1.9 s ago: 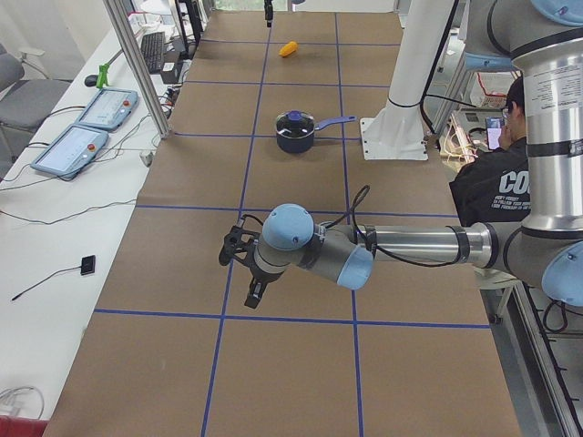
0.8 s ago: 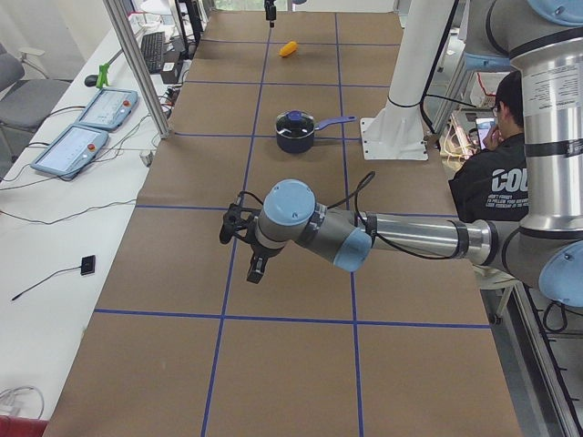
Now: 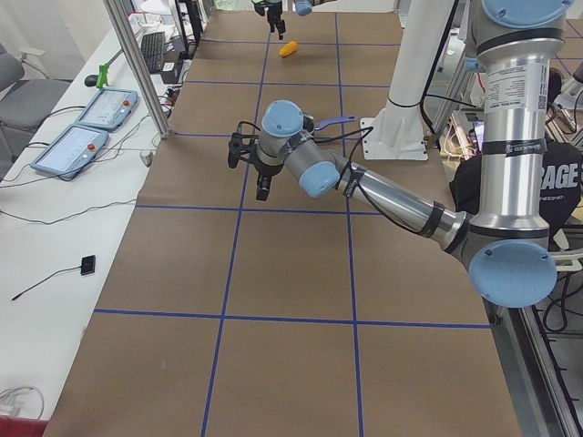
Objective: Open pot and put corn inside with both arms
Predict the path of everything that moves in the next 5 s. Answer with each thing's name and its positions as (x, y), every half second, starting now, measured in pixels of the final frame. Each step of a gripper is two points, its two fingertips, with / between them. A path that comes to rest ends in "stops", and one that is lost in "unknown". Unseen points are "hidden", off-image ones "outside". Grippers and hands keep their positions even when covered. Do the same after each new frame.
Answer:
yellow corn cob: (288, 48) (288, 48) (288, 48) (288, 48) (288, 48) (286, 47) (283, 44) (280, 42) (278, 40) (276, 39) (273, 37)
robot's left gripper: (261, 191)/(264, 164) (271, 158)/(272, 134) (286, 139)/(285, 117) (288, 135)/(287, 114) (289, 135)/(288, 114) (288, 136)/(287, 115) (289, 135)/(288, 115) (293, 125)/(292, 107) stops
robot's right gripper: (283, 42)/(276, 36) (286, 46)/(277, 39) (288, 48)/(277, 41) (290, 53)/(279, 46) (290, 54)/(281, 49) (288, 54)/(283, 51) (287, 54)/(282, 51) (281, 49)/(277, 47) (276, 44)/(272, 42) stops

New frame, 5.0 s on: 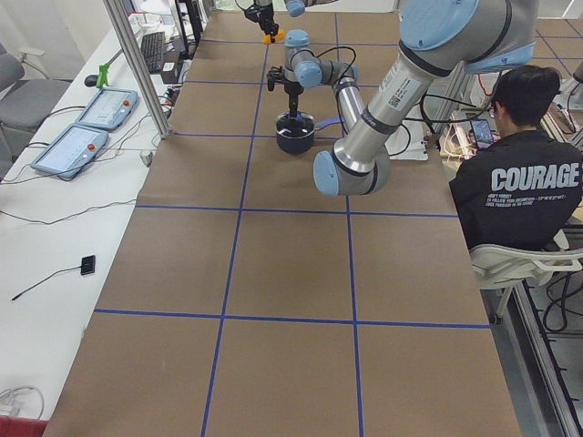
yellow corn cob: (273, 37) (273, 37) (273, 37) (272, 38) (272, 44) (274, 58) (283, 77) (294, 97) (294, 108) (294, 118) (293, 124)
glass lid with blue knob: (295, 122) (295, 122) (295, 122) (296, 121) (299, 127) (304, 140) (299, 168) (291, 200) (292, 213) (293, 224) (295, 231)
robot's left gripper: (292, 122)/(293, 108) (294, 126)/(294, 111) (293, 125)/(294, 115) (294, 124)/(295, 114) (300, 127)/(301, 116) (302, 143)/(306, 132) (295, 171)/(300, 159) (288, 198)/(294, 186) (286, 215)/(292, 202) (288, 228)/(295, 214) (290, 232)/(298, 218)
robot's right gripper: (275, 44)/(271, 41) (275, 44)/(271, 41) (275, 44)/(270, 41) (274, 44)/(270, 42) (270, 50)/(266, 48) (274, 66)/(271, 63) (283, 85)/(280, 82) (292, 103)/(290, 99) (294, 114)/(292, 110) (292, 124)/(290, 120) (289, 130)/(288, 126)

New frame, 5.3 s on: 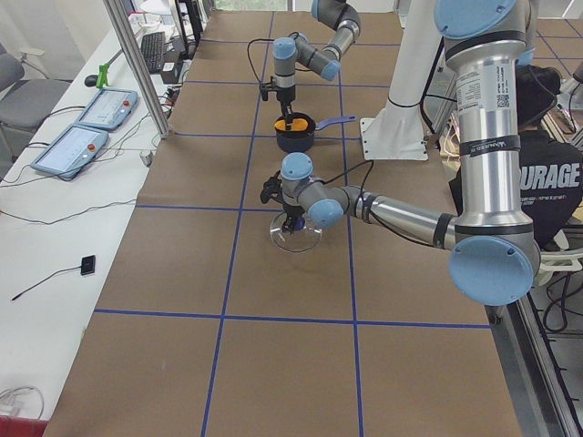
glass lid with blue knob: (296, 231) (298, 240) (296, 242) (293, 244) (291, 246) (291, 246) (291, 246) (291, 246) hidden hidden hidden
robot's left gripper: (291, 233)/(299, 219) (293, 241)/(301, 226) (291, 247)/(298, 232) (288, 248)/(295, 234) (287, 249)/(295, 234) (286, 249)/(294, 233) (280, 246)/(291, 225) (263, 256)/(277, 233) (254, 289)/(272, 262) (256, 316)/(273, 285) (265, 339)/(278, 305)
robot's right gripper: (287, 131)/(286, 127) (285, 129)/(281, 118) (278, 120)/(276, 110) (277, 117)/(274, 108) (277, 117)/(274, 108) (276, 117)/(273, 107) (271, 105)/(268, 96) (261, 70)/(258, 63) (263, 38)/(259, 32) (269, 21)/(267, 15) (270, 16)/(269, 9)

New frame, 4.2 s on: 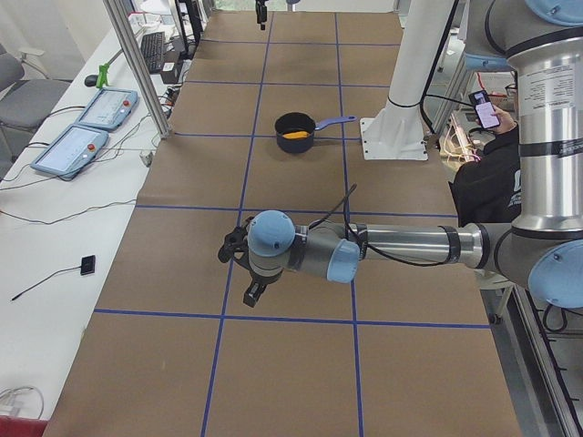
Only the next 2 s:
robot's left gripper: (255, 301)/(273, 272) (259, 326)/(274, 294) (271, 347)/(283, 312) (277, 353)/(288, 318) (281, 355)/(291, 319)
robot's right gripper: (266, 30)/(262, 23) (270, 18)/(269, 11) (271, 16)/(271, 8) (276, 17)/(276, 10) (276, 17)/(276, 9)

